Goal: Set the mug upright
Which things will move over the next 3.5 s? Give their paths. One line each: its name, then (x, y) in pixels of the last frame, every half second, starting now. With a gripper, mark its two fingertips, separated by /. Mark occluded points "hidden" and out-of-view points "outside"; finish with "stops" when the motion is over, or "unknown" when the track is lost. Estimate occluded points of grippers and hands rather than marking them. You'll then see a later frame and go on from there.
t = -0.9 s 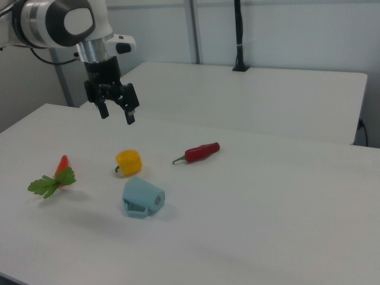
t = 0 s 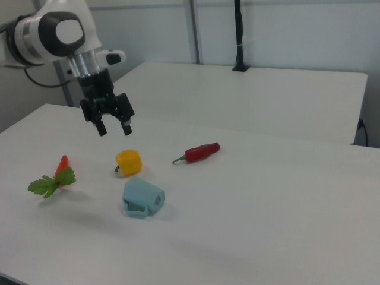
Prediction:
light blue mug: (142, 197) (142, 197) (143, 198) (144, 198) (140, 194) (131, 187) (128, 185) (128, 187)
robot gripper: (103, 134)/(128, 134) (109, 171)/(127, 162) (122, 193)/(138, 181) (134, 197)/(143, 190) (137, 192)/(142, 189) (133, 183)/(138, 181) (132, 181)/(140, 182) (131, 181)/(144, 185)

